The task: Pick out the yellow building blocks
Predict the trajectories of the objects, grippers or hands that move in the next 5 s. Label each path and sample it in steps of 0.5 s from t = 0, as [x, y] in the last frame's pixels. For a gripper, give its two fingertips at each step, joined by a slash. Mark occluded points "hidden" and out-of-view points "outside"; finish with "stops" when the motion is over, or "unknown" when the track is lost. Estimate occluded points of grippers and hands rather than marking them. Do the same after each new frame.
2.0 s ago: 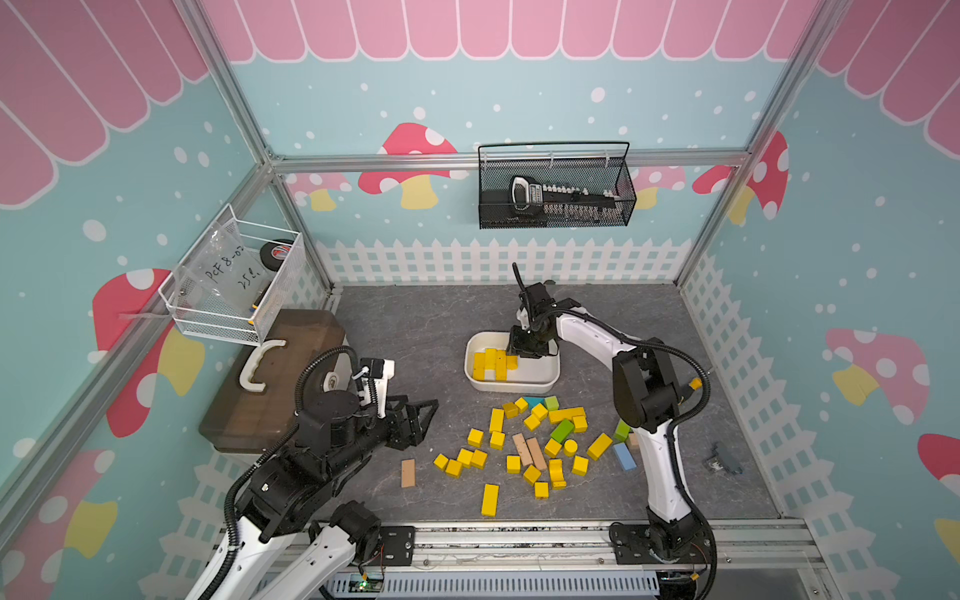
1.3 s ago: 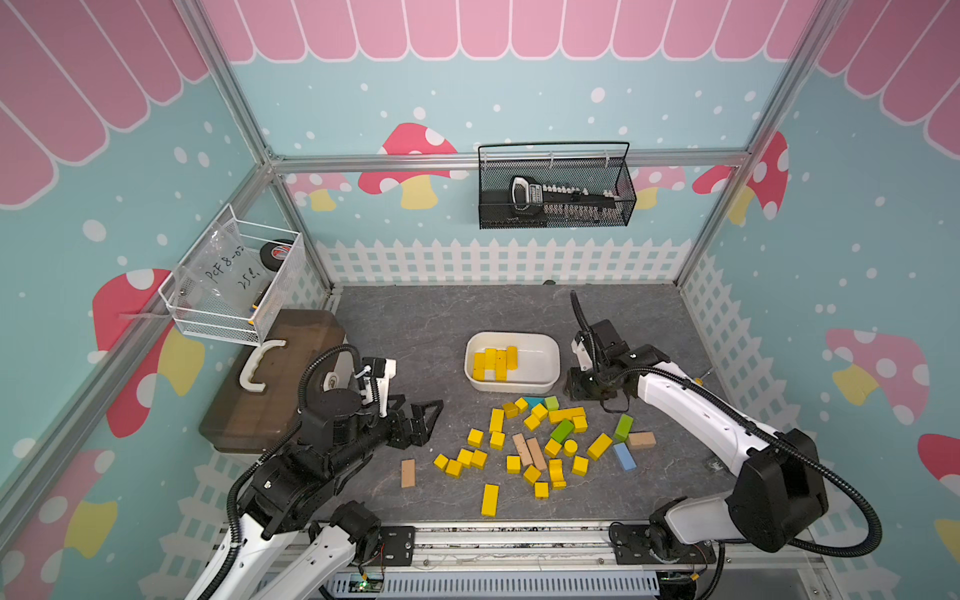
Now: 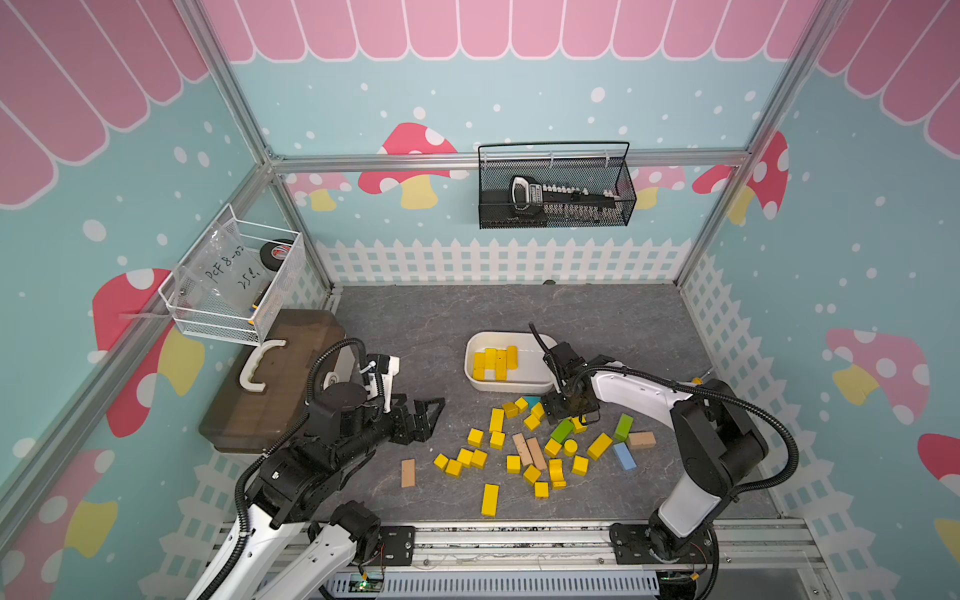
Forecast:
long yellow bar block: hidden [586, 411] [603, 405] [603, 405] [605, 404] [606, 404] [609, 403] [590, 389] [557, 364] [531, 350] [524, 360]
robot's right gripper: [549, 416]/[577, 407] [566, 408]/[596, 402] [592, 388]/[622, 389] [593, 398]/[619, 400] [595, 411]/[624, 413] [595, 395]/[615, 397] [602, 409]/[616, 411] [600, 390]/[608, 391] [550, 347]/[557, 348] [528, 361]/[535, 361] [522, 368]/[529, 368]

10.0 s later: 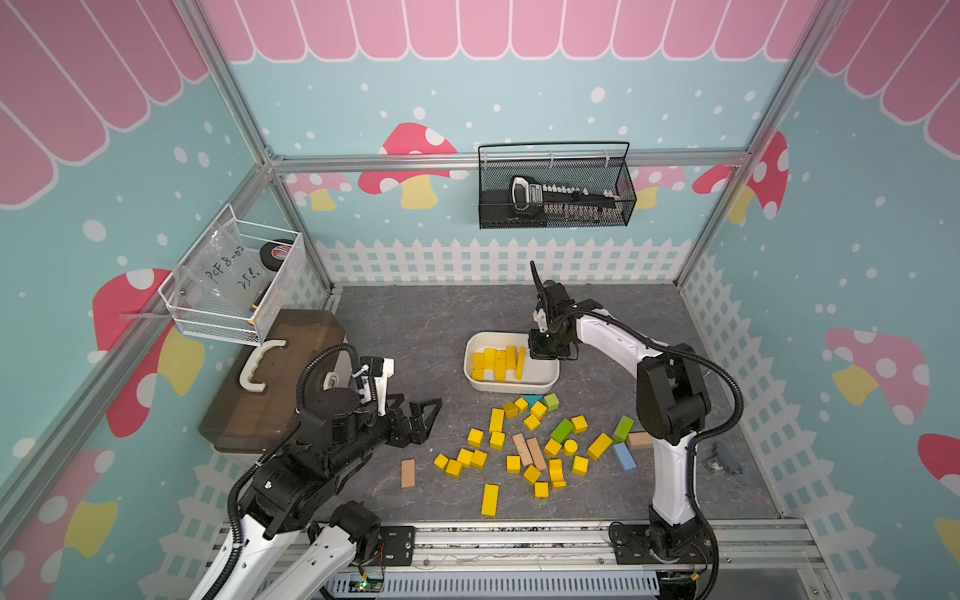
yellow rectangular block: [600, 446] [600, 446] [600, 446] [600, 446] [600, 446] [600, 446] [600, 446] [600, 447] [600, 447] [581, 402] [561, 353]
robot's right gripper: [533, 356]/[535, 356] [527, 358]/[529, 358] [522, 352]/[527, 353] [522, 351]/[526, 352] [569, 375]/[577, 375] [591, 438]/[609, 442] [583, 442]/[613, 456] [590, 442]/[607, 453] [593, 444]/[602, 449] [593, 405]/[601, 409] [562, 349]/[570, 351]

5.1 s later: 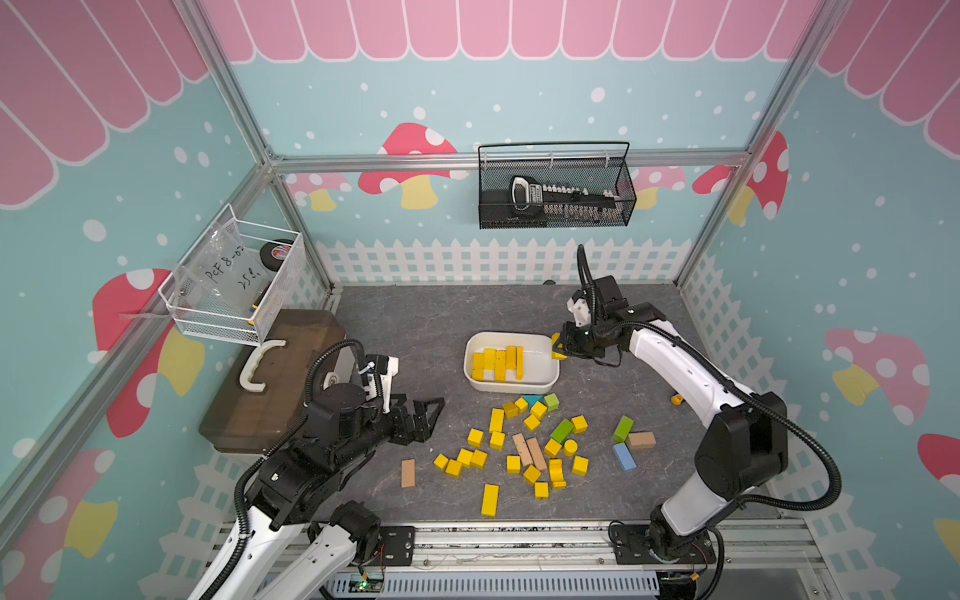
yellow rectangular block: [558, 346] [535, 357] [531, 362] stops
robot's right gripper: [555, 348]/[563, 349] [530, 358]/[538, 359] [527, 363]/[534, 364] [525, 359]/[532, 360] [524, 357]/[531, 359] [520, 357]/[530, 359] [520, 352]/[531, 355] [531, 347]/[542, 350] [550, 394]/[579, 399] [566, 411]/[595, 416] [570, 411]/[600, 418]

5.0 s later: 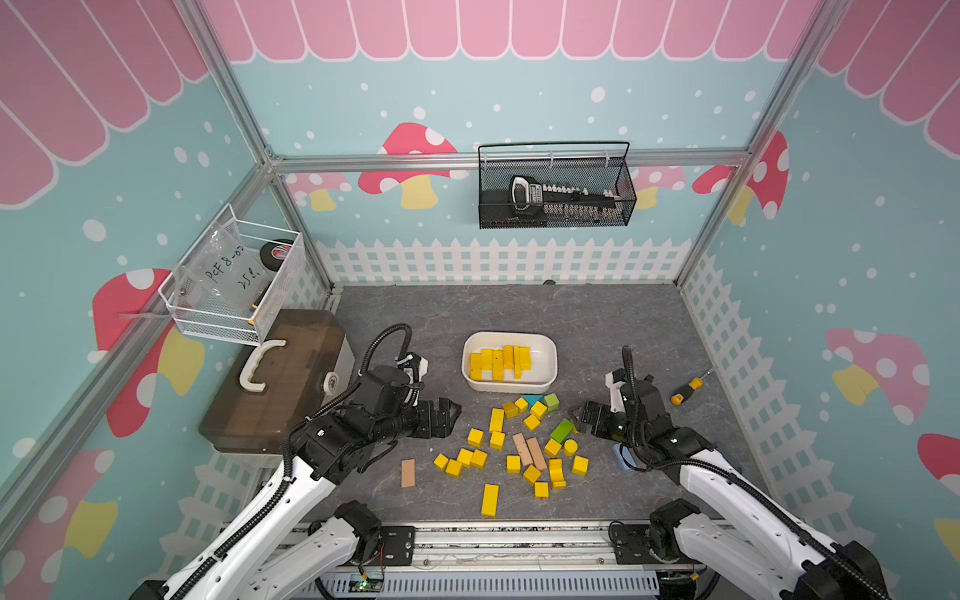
yellow cube: [475, 438] [475, 438] [475, 438] [475, 438] [475, 438] [475, 438] [482, 426] [486, 417] [486, 413] stops
yellow cube: [465, 456] [465, 456] [465, 456] [465, 456] [465, 456] [466, 452] [477, 438] [483, 429] [483, 425] stops
yellow cube: [453, 468] [453, 468] [453, 468] [453, 468] [453, 468] [458, 464] hidden hidden [474, 433] stops
robot's left gripper: [422, 407]/[460, 410] [417, 414]/[455, 410] [413, 432]/[451, 425] [420, 469]/[455, 455] [434, 482]/[450, 478] [445, 478]/[456, 478] [460, 460]/[470, 460] [471, 445]/[479, 445] [437, 478]/[448, 475] [438, 465]/[447, 461] [470, 436]/[472, 436]

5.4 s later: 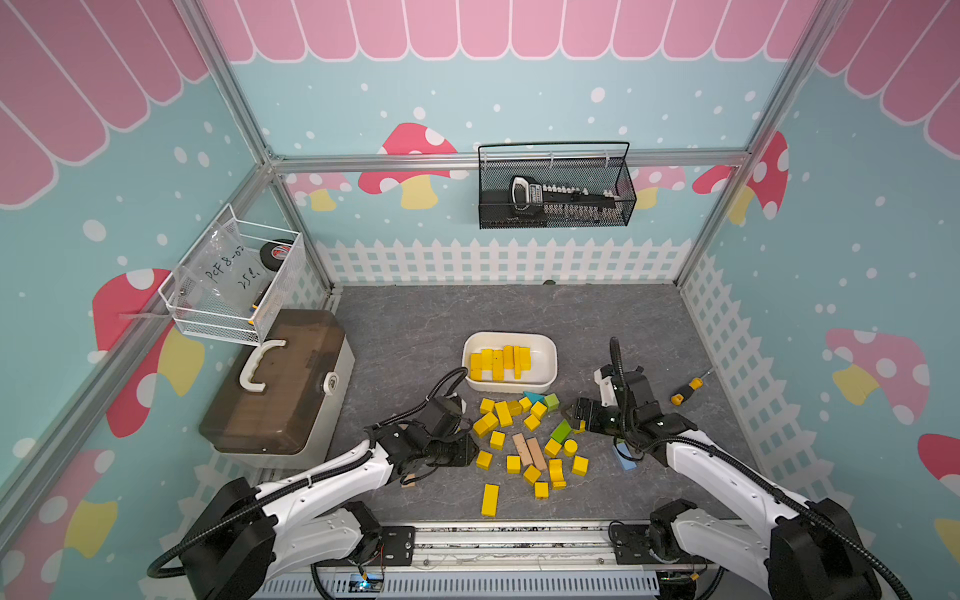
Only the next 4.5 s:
yellow rectangular block: [489, 499] [489, 499] [489, 499] hidden hidden [473, 444] stops
yellow cube: [483, 459] [483, 459] [483, 459] hidden hidden hidden [473, 424] stops
robot's left gripper: [468, 451]/[478, 451] [473, 510]/[484, 513] [486, 531]/[497, 534] [495, 494]/[505, 496] [484, 470]/[493, 471] [468, 430]/[487, 432] [427, 418]/[461, 409] [429, 427]/[461, 417] [435, 438]/[462, 428] [442, 432]/[465, 424]
robot's right gripper: [563, 410]/[593, 416] [563, 410]/[593, 416] [563, 411]/[593, 417] [563, 411]/[593, 417] [563, 411]/[593, 417] [565, 405]/[594, 410] [596, 411]/[621, 424] [596, 420]/[625, 436] [597, 415]/[624, 432] [589, 416]/[617, 431]

